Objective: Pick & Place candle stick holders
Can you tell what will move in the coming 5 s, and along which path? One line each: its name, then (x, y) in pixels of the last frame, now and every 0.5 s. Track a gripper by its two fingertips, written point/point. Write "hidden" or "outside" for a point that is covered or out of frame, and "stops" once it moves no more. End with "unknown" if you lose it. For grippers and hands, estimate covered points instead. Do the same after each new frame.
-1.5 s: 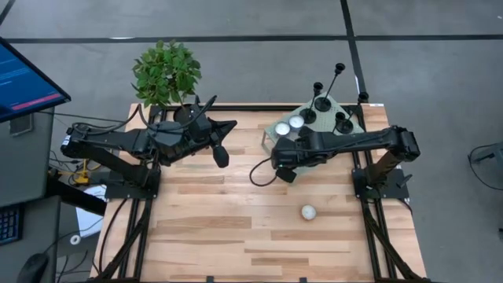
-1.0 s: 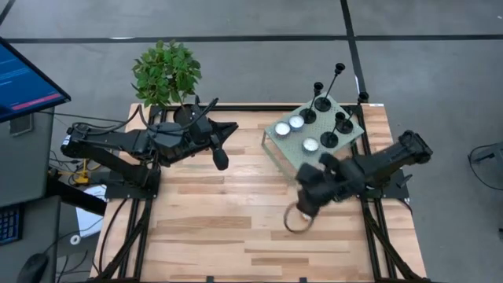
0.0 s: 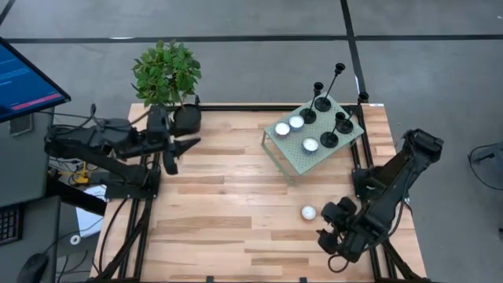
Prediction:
left gripper: (200, 138)/(200, 140) (202, 142)/(202, 146) (205, 145)/(205, 152) (207, 149)/(207, 158) (207, 149)/(207, 158) (207, 150)/(207, 158) (207, 150)/(207, 160) (207, 152)/(207, 161) (203, 151)/(204, 160) stops
right gripper: (317, 231)/(325, 227) (313, 228)/(320, 220) (309, 224)/(316, 213) (306, 221)/(311, 206) stops

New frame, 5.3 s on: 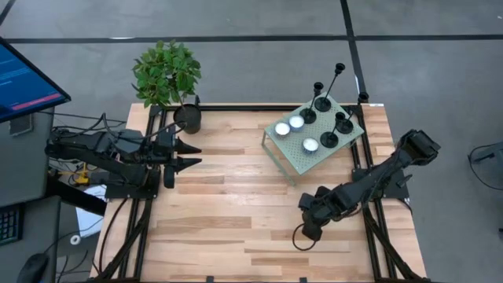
left gripper: (202, 151)/(202, 160) (202, 151)/(202, 160) (217, 155)/(219, 164) (228, 156)/(229, 166) (229, 155)/(231, 164) (231, 155)/(233, 164) (234, 156)/(236, 164) (234, 155)/(236, 164) (234, 155)/(236, 164) (228, 149)/(229, 158) (186, 130)/(187, 134)
right gripper: (305, 219)/(311, 207) (308, 182)/(312, 168) (304, 168)/(306, 155) (300, 164)/(303, 150) (300, 165)/(303, 150) (306, 173)/(310, 157) (306, 182)/(310, 170) (303, 176)/(309, 166) (299, 164)/(307, 157) (309, 157)/(316, 151) (360, 129)/(363, 125)

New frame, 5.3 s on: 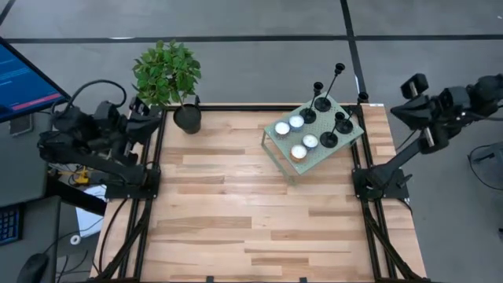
left gripper: (161, 118)/(161, 120) (142, 113)/(142, 115) (138, 118)/(138, 121) (158, 137)/(158, 139) (171, 150)/(171, 151) (168, 163)/(168, 165) (181, 162)/(181, 163) (192, 161)/(192, 163) (196, 161)/(196, 163) stops
right gripper: (391, 112)/(391, 109) (392, 118)/(392, 115) (389, 135)/(388, 132) (377, 165)/(376, 163) (356, 186)/(355, 183) (344, 185)/(343, 183) (340, 183)/(340, 181) stops

